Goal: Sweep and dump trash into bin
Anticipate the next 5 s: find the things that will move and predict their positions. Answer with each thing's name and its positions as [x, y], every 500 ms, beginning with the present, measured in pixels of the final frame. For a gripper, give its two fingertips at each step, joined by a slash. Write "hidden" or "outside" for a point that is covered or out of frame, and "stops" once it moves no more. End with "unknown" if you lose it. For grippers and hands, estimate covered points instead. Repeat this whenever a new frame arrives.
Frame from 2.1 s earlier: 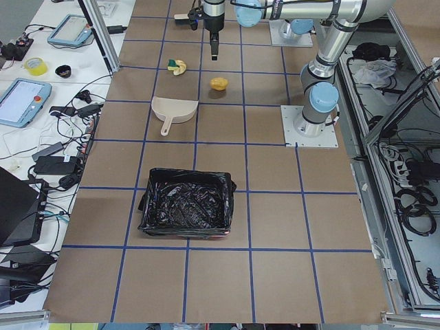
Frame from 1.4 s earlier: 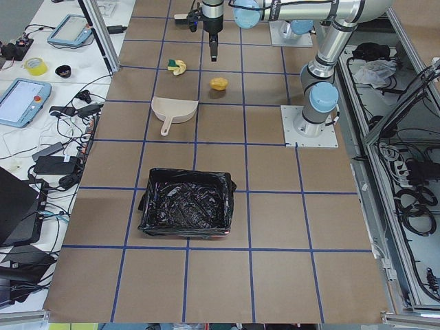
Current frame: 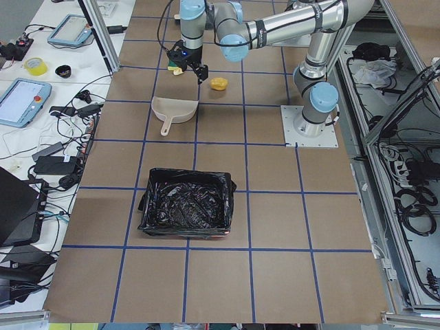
beige dustpan: [173, 111] [173, 111] [173, 111] [173, 111] [173, 111] [173, 111] [173, 111] [173, 112] [172, 108] [169, 99] [167, 93]
robot's left gripper: [199, 84]/[184, 72] [197, 96]/[179, 89] [185, 113]/[166, 110] [168, 122]/[148, 121] [174, 127]/[155, 128] [179, 128]/[162, 128] [175, 129]/[162, 128] [169, 129]/[163, 129] [170, 127]/[164, 126] [168, 113]/[162, 114] [167, 103]/[161, 103]
robot's right gripper: outside outside outside [208, 3]/outside [209, 13]/[206, 6] [207, 17]/[205, 10] [208, 18]/[206, 13] [209, 17]/[208, 13] [210, 18]/[209, 15] [208, 15]/[207, 13] [203, 12]/[202, 10]

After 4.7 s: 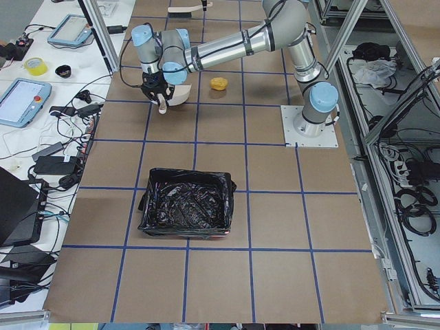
beige dustpan: [168, 95] [167, 92] [167, 89] [171, 87] [174, 84] [176, 82] [178, 79] [179, 76] [181, 74] [184, 72] [189, 72]
beige hand brush with black bristles: [186, 11] [184, 17] [182, 21] hidden hidden hidden [190, 65] [189, 54] [188, 41] [189, 32] [194, 31]
pale curved croissant: hidden hidden hidden hidden hidden hidden [186, 74] [186, 72] [186, 70] [188, 69] [194, 69]
robot's left gripper: [168, 108]/[161, 108] [168, 101]/[161, 102] [169, 98]/[162, 99] [172, 96]/[166, 97] [178, 97]/[171, 98] [179, 93]/[172, 93] [179, 91]/[173, 91] [179, 87]/[173, 87] [179, 86]/[173, 86] [178, 84]/[172, 84] [180, 79]/[174, 79]
robot's right gripper: [205, 13]/[204, 10] [202, 15]/[202, 13] [202, 27]/[202, 24] [201, 42]/[201, 39] [198, 52]/[199, 50] [203, 60]/[203, 57] [207, 67]/[208, 64] [206, 63]/[207, 60] [205, 48]/[206, 45] [198, 26]/[199, 23] [201, 15]/[201, 12]

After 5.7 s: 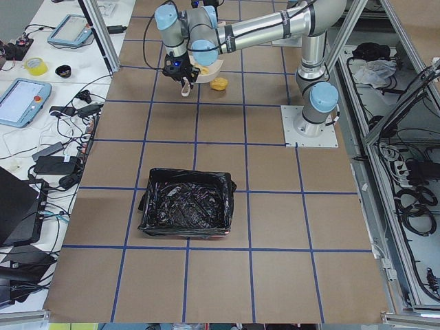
beige dustpan: [198, 72] [202, 91] [205, 103] [209, 101] [212, 99] [214, 97] [212, 92] [210, 88] [209, 84] [206, 81] [200, 94]
beige hand brush with black bristles: [202, 29] hidden hidden hidden hidden hidden [230, 78] hidden hidden hidden hidden
yellow-orange potato-like lump: [219, 84] [219, 84] [219, 84] [219, 84] [219, 84] [219, 85] [222, 88] [218, 84] [215, 81] [212, 78] [205, 91]
robot's left gripper: [192, 89]/[185, 89] [201, 110]/[195, 110] [205, 120]/[198, 120] [207, 118]/[201, 119] [215, 113]/[209, 113] [215, 112]/[209, 113] [213, 107]/[207, 107] [212, 103]/[206, 103] [211, 103]/[205, 103] [202, 99]/[196, 98] [194, 107]/[187, 107]
robot's right gripper: [217, 34]/[217, 31] [226, 48]/[227, 45] [234, 58]/[234, 55] [243, 66]/[243, 63] [249, 71]/[249, 68] [248, 75]/[249, 72] [246, 84]/[246, 82] [242, 80]/[243, 77] [244, 66]/[245, 63] [232, 50]/[233, 47] [215, 31]/[216, 28]

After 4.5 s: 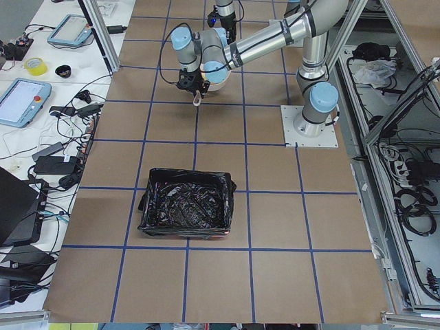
beige dustpan: [207, 80] [200, 93] [193, 106] [186, 119] [178, 133] [174, 157] [175, 181] [180, 202] [183, 219] [178, 217] [175, 214]
pale curved croissant: hidden hidden hidden [182, 113] [173, 130] [169, 153] [168, 177] [172, 199] [174, 215] [171, 207] [168, 200]
yellow-orange potato-like lump: [212, 77] [206, 91] [199, 104] [192, 118] [184, 136] [182, 159] [183, 182] [188, 204] [191, 219] [189, 201] [188, 187]
robot's left gripper: [203, 98]/[196, 98] [194, 107]/[188, 106] [187, 120]/[180, 120] [185, 143]/[178, 143] [176, 163]/[167, 163] [173, 188]/[163, 188] [175, 217]/[166, 217] [179, 241]/[169, 241] [175, 258]/[164, 257] [164, 244]/[153, 244] [156, 236]/[146, 235]
robot's right gripper: [234, 51]/[235, 48] [216, 32]/[217, 29] [208, 21]/[208, 19] [205, 14]/[206, 11] [205, 12]/[205, 9] [204, 13]/[204, 10] stops

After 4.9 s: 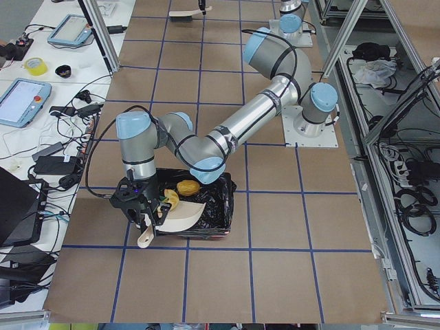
beige dustpan: [175, 216] [175, 207] [176, 199] [174, 186] [167, 159] [163, 138] [161, 123] [163, 118] [165, 114] [167, 111] [169, 111]
pale curved croissant: [168, 200] hidden hidden hidden [180, 201] stops
robot's left gripper: [156, 236]/[146, 236] [159, 233]/[148, 233] [164, 225]/[154, 225] [149, 202]/[139, 200] [146, 176]/[137, 174] [145, 154]/[137, 153] [149, 140]/[142, 139] [154, 132]/[147, 132] [162, 128]/[155, 129] [166, 128]/[159, 129] [166, 127]/[160, 128]
robot's right gripper: [204, 16]/[204, 14] [204, 17]/[204, 12] [202, 12]/[203, 6] outside outside outside outside outside outside stops

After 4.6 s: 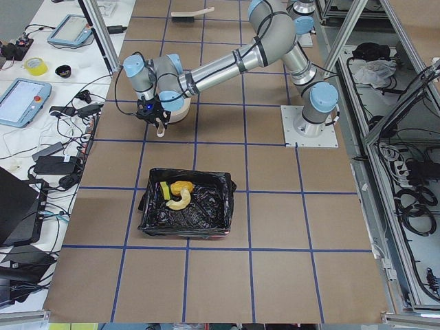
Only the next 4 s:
robot's left gripper: [166, 129]/[159, 129] [167, 128]/[161, 128] [169, 129]/[162, 129] [172, 126]/[156, 127] [168, 121]/[149, 120] [162, 110]/[143, 106] [162, 93]/[147, 82] [163, 70]/[157, 57] [172, 59]/[173, 46]

